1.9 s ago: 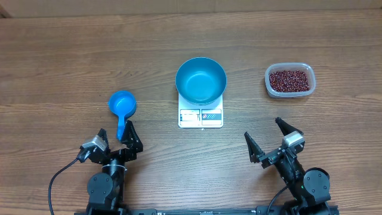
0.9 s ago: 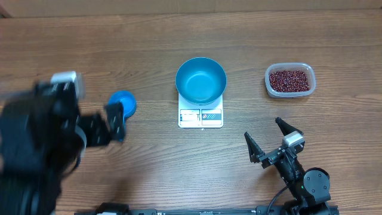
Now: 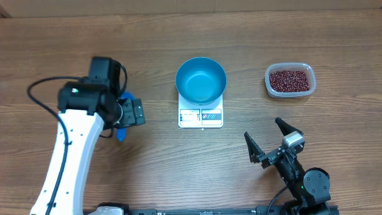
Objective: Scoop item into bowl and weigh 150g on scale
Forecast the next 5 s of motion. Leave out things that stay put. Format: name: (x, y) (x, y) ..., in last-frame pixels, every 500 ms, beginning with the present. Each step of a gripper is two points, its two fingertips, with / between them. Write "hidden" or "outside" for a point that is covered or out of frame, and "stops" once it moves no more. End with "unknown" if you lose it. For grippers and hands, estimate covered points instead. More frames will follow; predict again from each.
blue measuring scoop: (122, 109) (122, 109) (122, 109) (127, 105) (127, 105) (128, 105) (127, 103) (129, 102) stops
robot's left gripper: (107, 125)/(139, 118) (115, 126)/(135, 123) (118, 123)/(140, 119) (123, 97)/(142, 94) (115, 87)/(139, 81) (123, 125)/(144, 118) (125, 110)/(140, 105) (133, 113)/(143, 110) (129, 119)/(139, 115) (128, 112)/(136, 109) (129, 111)/(135, 108)

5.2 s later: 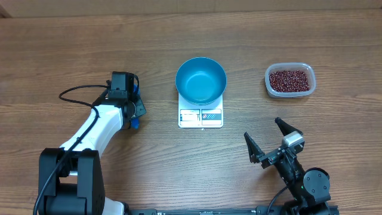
blue measuring scoop: (128, 100) (128, 90) (133, 68) (155, 55) (182, 48) (207, 50) (212, 53) (207, 52) (219, 50) (274, 63) (295, 74)
robot's left gripper: (130, 111)/(135, 109) (130, 98)/(135, 96) (135, 80)/(138, 79) (154, 64)/(155, 62) (186, 59)/(187, 56) (204, 64)/(205, 60) (213, 67)/(215, 63) (211, 65)/(212, 62) (199, 68)/(218, 49) (183, 62)/(210, 61) (168, 77)/(197, 80)
robot's right gripper: (247, 133)/(275, 119) (247, 133)/(275, 119) (247, 133)/(275, 119) (252, 130)/(277, 120) (252, 102)/(280, 97) (223, 90)/(236, 90) (207, 81)/(221, 83) (211, 74)/(211, 74) (220, 75)/(220, 75) (288, 71)/(288, 71) (304, 80)/(304, 80)

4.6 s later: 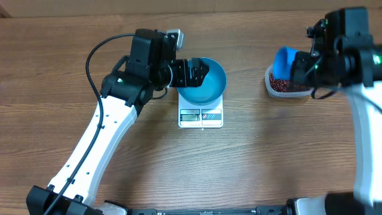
blue measuring scoop: (287, 66) (297, 75) (301, 80) (300, 81) (300, 82) (300, 79) (301, 79) (300, 79) stops
robot's left gripper: (181, 67)/(208, 68) (168, 76)/(197, 80) (168, 77)/(196, 81) (167, 78)/(196, 81) (165, 79)/(194, 82) (162, 79)/(192, 82) stops
robot's right gripper: (294, 74)/(294, 74) (303, 81)/(304, 81) (300, 80)/(304, 80) (292, 78)/(311, 78) (293, 79)/(314, 81) (311, 76)/(335, 86) (302, 104)/(313, 117) (290, 104)/(296, 108) (292, 102)/(294, 104) (284, 103)/(285, 104) (282, 103)/(286, 106)

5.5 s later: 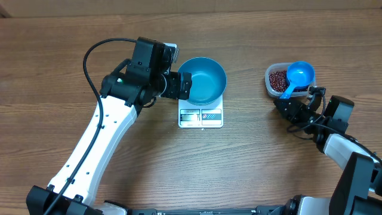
blue measuring scoop: (298, 78) (295, 75) (300, 69) (306, 63) hidden hidden hidden (235, 10) (218, 11) (204, 13) (201, 12)
robot's left gripper: (161, 78)/(191, 83) (161, 78)/(191, 83) (166, 73)/(195, 78) (170, 72)/(198, 76) (169, 72)/(196, 73) (174, 72)/(194, 71) (185, 56)/(198, 56) (208, 44)/(215, 41) (210, 30)/(216, 25) (215, 28)/(219, 26) (215, 27)/(217, 26)
robot's right gripper: (276, 101)/(281, 104) (279, 101)/(279, 101) (275, 103)/(275, 103) (296, 91)/(296, 91) (294, 94)/(294, 94) (301, 96)/(301, 96) (293, 75)/(293, 75) (257, 51)/(257, 51) (225, 50)/(225, 50) (215, 54)/(215, 54) (214, 56)/(214, 56)

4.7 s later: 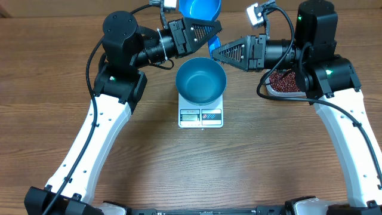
blue measuring scoop: (202, 14) (199, 11) (196, 10) (196, 18) (197, 17) (199, 14) (216, 21) (266, 33) (297, 45) (302, 73) (303, 78)
robot's left gripper: (215, 28)/(218, 26) (216, 26)/(216, 26) (207, 18)/(207, 17) (215, 26)/(215, 26) (213, 25)/(213, 25) (215, 24)/(215, 24) (205, 43)/(224, 32) (201, 50)/(222, 56) (184, 77)/(198, 80) (200, 111)/(202, 112) (207, 113)/(207, 113)
robot's right gripper: (214, 55)/(214, 55) (214, 57)/(214, 57) (224, 49)/(227, 52) (217, 46)/(221, 51) (216, 42)/(216, 42) (217, 41)/(217, 41) (224, 44)/(224, 44) (289, 55)/(289, 55) (309, 58)/(309, 58) (305, 83)/(305, 83) (306, 83)/(306, 83)

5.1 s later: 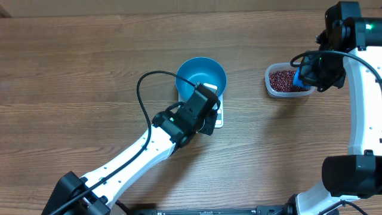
robot's right gripper: (306, 83)/(306, 83) (306, 81)/(306, 82) (306, 82)/(306, 82) (308, 84)/(308, 84) (301, 86)/(301, 86) (296, 83)/(313, 83) (310, 65)/(331, 68) stops

